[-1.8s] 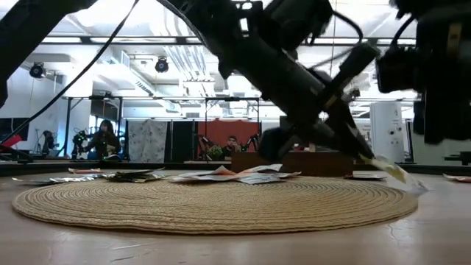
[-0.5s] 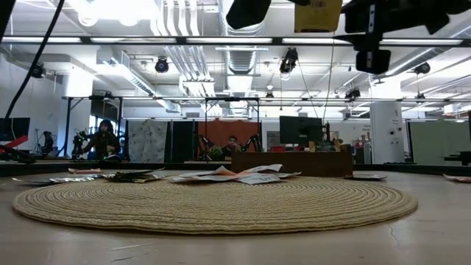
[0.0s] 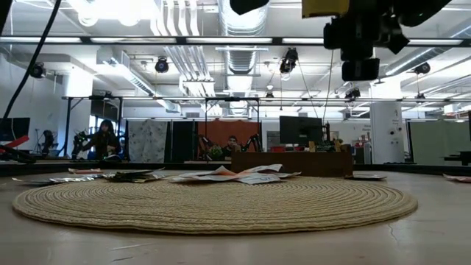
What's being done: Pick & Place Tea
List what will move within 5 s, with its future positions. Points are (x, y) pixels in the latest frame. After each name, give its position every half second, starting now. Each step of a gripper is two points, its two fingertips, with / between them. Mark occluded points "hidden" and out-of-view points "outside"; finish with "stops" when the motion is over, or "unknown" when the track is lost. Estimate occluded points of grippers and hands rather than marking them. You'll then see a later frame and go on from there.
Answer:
yellow tea packet: (325, 0) (334, 3) (344, 7) (344, 7) (343, 10) (339, 22) (321, 58) (303, 94) (286, 130) (288, 136) (291, 144)
robot's left gripper: outside outside outside (329, 4)/(329, 4) (328, 9)/(328, 9) (315, 24)/(315, 31) (262, 39)/(276, 42) (257, 112)/(273, 104) (206, 62)/(212, 45) (177, 68)/(181, 52) (180, 76)/(185, 62)
robot's right gripper: (334, 12)/(334, 36) (332, 17)/(333, 40) (337, 14)/(337, 30) (338, 16)/(337, 26) (337, 21)/(337, 21) (331, 27)/(331, 27) (304, 68)/(304, 68) (297, 104)/(297, 104) (282, 125)/(282, 125) (288, 131)/(288, 131) (283, 134)/(283, 134)

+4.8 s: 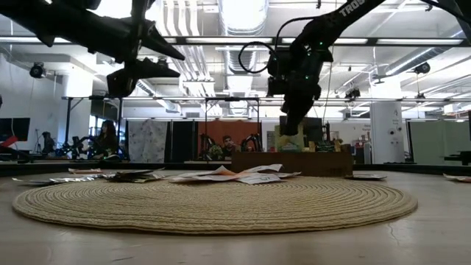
yellow tea packet: (289, 140) (292, 149) (295, 155) stops
orange tea packet: (461, 178) (461, 178) (461, 178) (461, 178) (461, 178) (461, 178) (461, 178) (434, 179) (406, 180) (378, 181) (378, 181)
brownish foil tea packet: (365, 177) (366, 177) (367, 177) (367, 177) (367, 177) (367, 177) (367, 177) (358, 177) (350, 176) (341, 176) (340, 176)
robot's left gripper: (180, 74)/(185, 59) (178, 82)/(184, 69) (178, 85)/(183, 73) (177, 87)/(183, 75) (177, 87)/(183, 75) (177, 89)/(182, 78) (177, 93)/(182, 84) (186, 75)/(191, 63) (203, 79)/(209, 66) (205, 104)/(213, 91) (233, 114)/(243, 102)
robot's right gripper: (286, 135)/(286, 135) (290, 139)/(290, 139) (291, 150)/(291, 150) (295, 150)/(295, 151) (306, 127)/(305, 128) (366, 127)/(369, 130) (459, 146)/(466, 145) (462, 170)/(468, 168) (468, 186)/(470, 186) (366, 175)/(368, 178) (370, 137)/(372, 140)

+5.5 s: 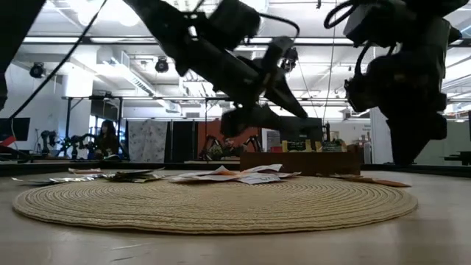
orange tea packet: (377, 181) (366, 180) (343, 175) (342, 175) (338, 173) (337, 162) (340, 146) (342, 137) stops
robot's left gripper: (295, 131)/(305, 118) (302, 148)/(313, 135) (298, 167)/(308, 155) (310, 159)/(321, 146) (317, 167)/(328, 154) (319, 166)/(322, 163) (320, 143)/(320, 143) (330, 123)/(330, 123) stops
robot's right gripper: (399, 166)/(401, 169) (392, 186)/(392, 188) (371, 183)/(371, 183) (370, 182)/(369, 182) (365, 180)/(365, 180) (361, 177)/(361, 177) (365, 119)/(364, 121) (359, 102)/(353, 104) (349, 113)/(344, 114) (347, 114)/(345, 115) (349, 116)/(349, 116)

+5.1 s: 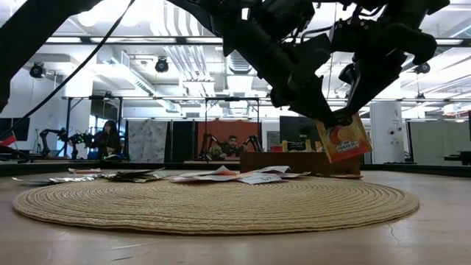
orange tea packet: (343, 137) (338, 132) (334, 126) (331, 122) (334, 121) (337, 120) (340, 123) (341, 128) (336, 132) (330, 136) (329, 135)
robot's left gripper: (333, 121)/(333, 121) (331, 100)/(331, 100) (326, 107)/(326, 107) (329, 105)/(329, 105) (333, 101)/(333, 101) (335, 100)/(335, 100) (340, 82)/(344, 80) (308, 93)/(312, 92) (269, 96)/(273, 94) (221, 90)/(225, 87) (217, 92)/(221, 90)
robot's right gripper: (349, 116)/(349, 116) (351, 119)/(351, 119) (354, 116)/(353, 116) (345, 102)/(339, 104) (341, 102)/(339, 103) (343, 107)/(343, 107) (346, 112)/(346, 112) (355, 110)/(355, 110) (351, 117)/(351, 117) (331, 120)/(331, 120) (335, 128)/(335, 128)

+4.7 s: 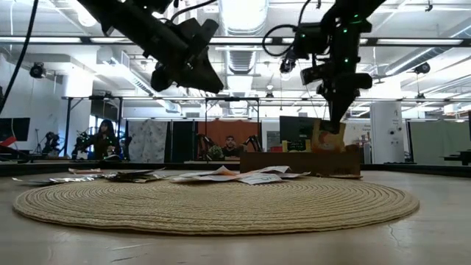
orange tea packet: (328, 138) (330, 133) (330, 141) (324, 128) (319, 109) (317, 91) (322, 106) (326, 134) (324, 140) (325, 148) (330, 153)
robot's left gripper: (218, 91)/(222, 88) (217, 92)/(221, 90) (216, 93)/(220, 90) (218, 91)/(222, 89) (264, 79)/(267, 76) (298, 95)/(301, 92) (289, 94)/(292, 91) (271, 84)/(274, 81) stops
robot's right gripper: (334, 127)/(334, 127) (338, 122)/(338, 122) (341, 133)/(341, 133) (337, 121)/(337, 121) (322, 91)/(322, 91) (321, 77)/(321, 77) (322, 92)/(322, 92) (325, 123)/(325, 123) (326, 131)/(326, 131) (330, 139)/(330, 139) (333, 142)/(333, 142)

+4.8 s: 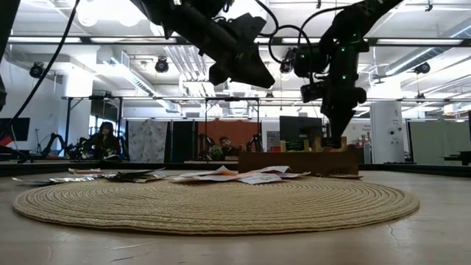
brownish foil tea packet: (340, 176) (340, 176) (340, 176) (340, 176) (340, 176) (337, 175) (332, 173) (329, 172) stops
robot's left gripper: (269, 85)/(272, 83) (269, 85)/(272, 83) (269, 85)/(272, 83) (269, 88)/(272, 85) (282, 121)/(285, 118) (281, 126)/(285, 123) (280, 131)/(284, 128) (298, 161)/(303, 156) (295, 164)/(300, 160) (297, 157)/(302, 153) (295, 175)/(301, 171)
robot's right gripper: (334, 143)/(334, 143) (334, 142)/(334, 142) (334, 134)/(333, 134) (348, 108)/(353, 112) (348, 149)/(353, 153) (352, 171)/(357, 173) (350, 182)/(355, 184) (346, 180)/(351, 182) (347, 180)/(352, 182) (345, 179)/(350, 181) (337, 175)/(342, 178)

